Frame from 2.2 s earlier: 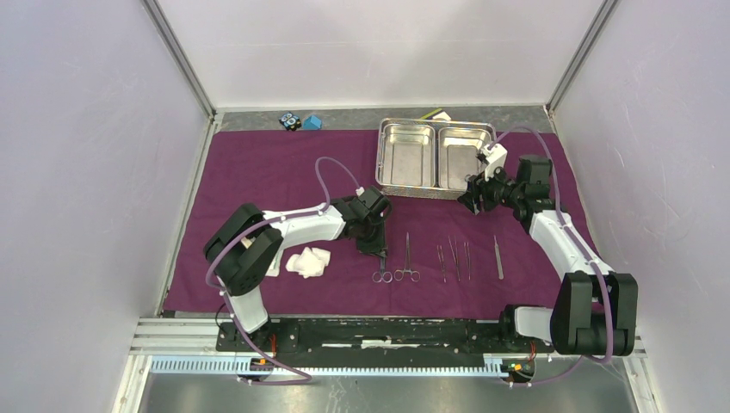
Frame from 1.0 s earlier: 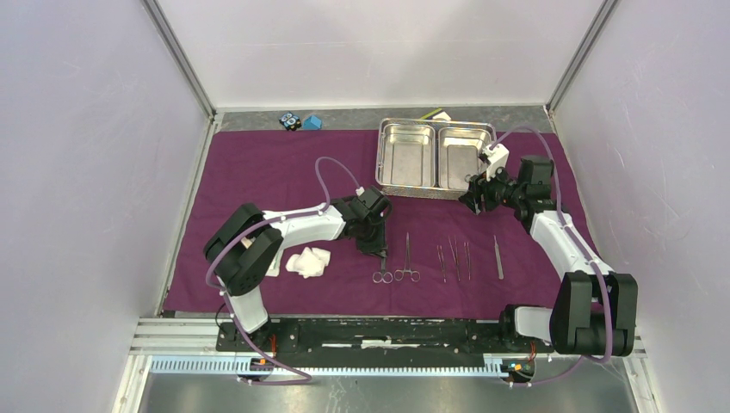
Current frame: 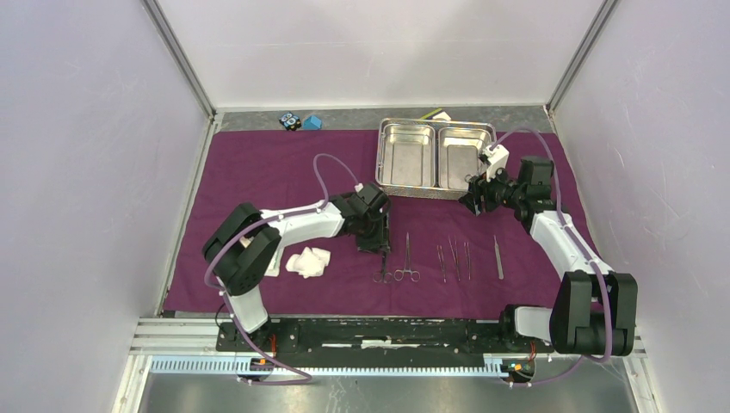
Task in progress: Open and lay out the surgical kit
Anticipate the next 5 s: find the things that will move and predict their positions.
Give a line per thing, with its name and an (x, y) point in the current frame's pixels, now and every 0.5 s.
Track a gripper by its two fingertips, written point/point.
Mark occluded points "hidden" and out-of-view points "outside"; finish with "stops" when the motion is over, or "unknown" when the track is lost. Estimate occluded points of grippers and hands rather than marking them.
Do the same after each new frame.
silver ring-handled forceps: (474, 169) (474, 169) (474, 169) (474, 169) (473, 169) (469, 166) (465, 163) (462, 160) (460, 157) stops
robot's left gripper: (378, 251)/(390, 250) (366, 216)/(394, 213) (350, 196)/(377, 189) (350, 189)/(376, 182) (355, 191)/(380, 182) stops
robot's right gripper: (459, 199)/(473, 189) (464, 176)/(481, 165) (465, 163)/(483, 155) (464, 166)/(478, 160) (462, 177)/(480, 171) (464, 175)/(474, 171) (457, 172)/(466, 168) (450, 161)/(456, 158) (450, 157)/(455, 154) (455, 154)/(465, 151) (461, 150)/(472, 148)

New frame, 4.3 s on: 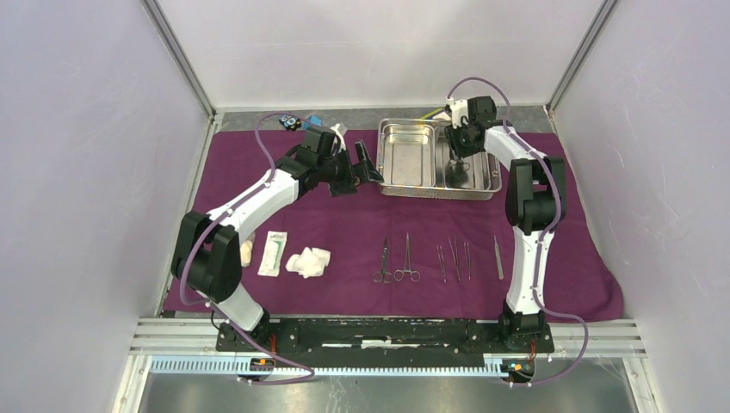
robot's right gripper: (452, 157)/(460, 153) (461, 151)/(471, 149) (462, 149)/(469, 148) (466, 157)/(467, 157) stops

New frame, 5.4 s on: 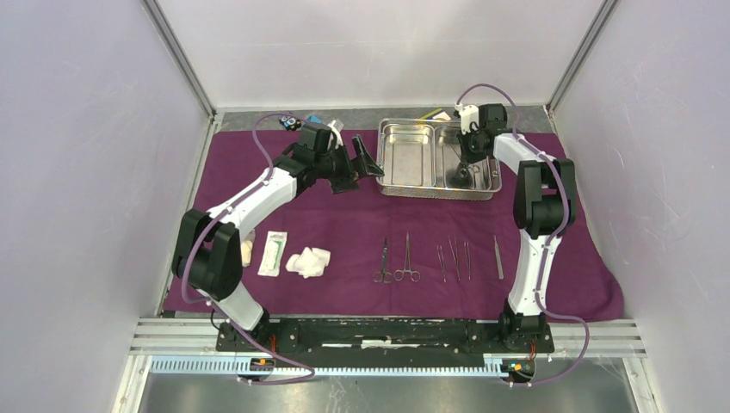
robot's left gripper: (360, 185)/(382, 173) (360, 185)/(382, 173) (357, 184)/(380, 173) (344, 175)/(370, 169) stops
robot's right gripper: (463, 160)/(464, 159) (464, 157)/(464, 157) (462, 155)/(468, 152) (465, 170)/(477, 163) (463, 170)/(472, 164) (466, 165)/(466, 165) (460, 161)/(466, 159) (447, 140)/(456, 135) (444, 147)/(450, 143) stops

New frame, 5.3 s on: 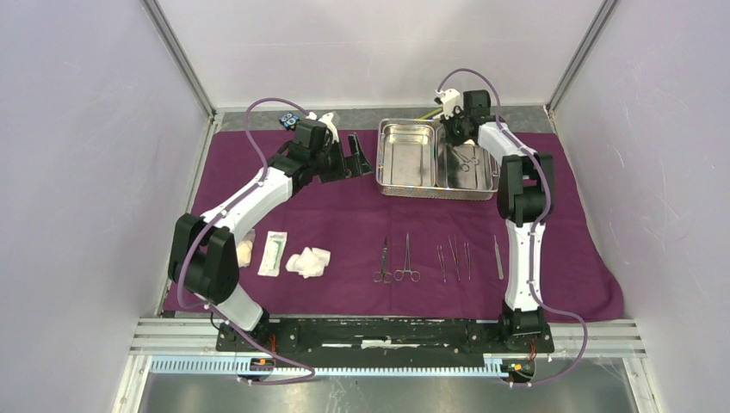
silver ring-handled forceps: (461, 157) (461, 150) (459, 151) (459, 151) (459, 151) (459, 151) (458, 153) (457, 153) (455, 141) (453, 134) (433, 144)
robot's left gripper: (346, 174)/(371, 169) (349, 173)/(374, 168) (364, 164)/(386, 162) (364, 165)/(386, 166) (364, 164)/(386, 165) (364, 163)/(386, 165) (364, 162)/(385, 164) (363, 159)/(385, 162) (366, 155)/(387, 159) (377, 150)/(396, 152) (395, 157)/(410, 161)
robot's right gripper: (447, 139)/(447, 139) (450, 122)/(450, 122) (450, 128)/(451, 126) (443, 142)/(451, 135) (443, 143)/(449, 137) (443, 141)/(446, 139) (444, 139)/(444, 139) (447, 136)/(447, 136) (446, 127)/(446, 127) (441, 116)/(441, 116) (413, 140)/(413, 140)

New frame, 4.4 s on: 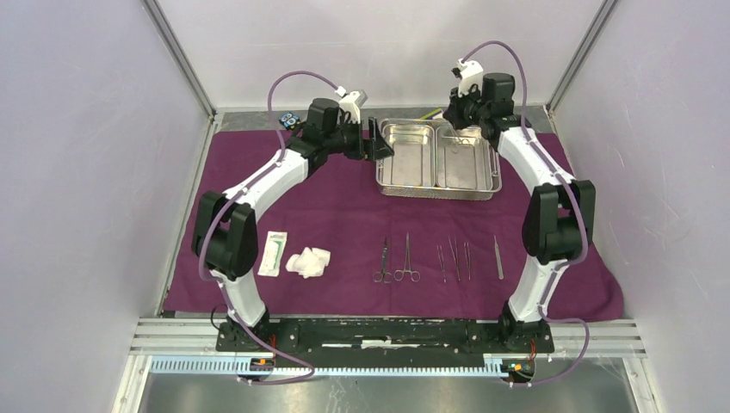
silver ring-handled forceps: (455, 132) (435, 142) (415, 152) (403, 159) (403, 159) (403, 159) (403, 159) (402, 159) (398, 164) (383, 191) (361, 233)
robot's left gripper: (375, 150)/(394, 152) (395, 153)/(411, 156) (393, 161)/(403, 167) (395, 151)/(401, 156) (399, 152)/(404, 156) (404, 157)/(407, 159) (406, 156)/(408, 158) (408, 158)/(409, 158) (407, 159)/(407, 160) (386, 178)/(388, 178) (365, 235)/(367, 235)
robot's right gripper: (444, 114)/(444, 114) (415, 138)/(415, 138) (401, 145)/(401, 145) (399, 141)/(399, 141) (399, 141)/(399, 141) (399, 141)/(399, 141) (399, 141)/(399, 141) (399, 142)/(399, 142) (402, 141)/(403, 140) (417, 136)/(422, 133) (440, 156)/(448, 151)

